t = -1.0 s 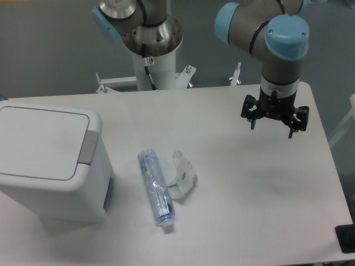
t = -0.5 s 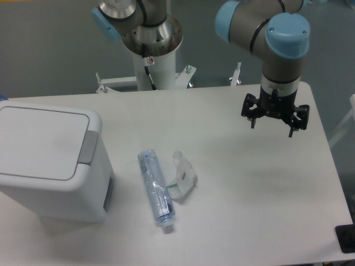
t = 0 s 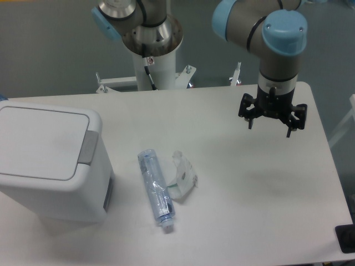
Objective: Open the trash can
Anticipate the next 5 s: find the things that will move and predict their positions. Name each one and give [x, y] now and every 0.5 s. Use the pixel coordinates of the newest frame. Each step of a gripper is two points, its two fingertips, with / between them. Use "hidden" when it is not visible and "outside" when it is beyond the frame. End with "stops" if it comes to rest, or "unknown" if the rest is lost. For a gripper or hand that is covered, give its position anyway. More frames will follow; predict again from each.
gripper: [288, 134]/[253, 126] [271, 142]/[236, 136] [234, 165]/[199, 163] [198, 168]/[160, 165] [170, 165]/[131, 160] [141, 164]/[100, 156] [132, 160]/[91, 152] [133, 160]/[93, 152] [135, 160]/[94, 153] [156, 160]/[113, 154] [226, 158]/[187, 154]

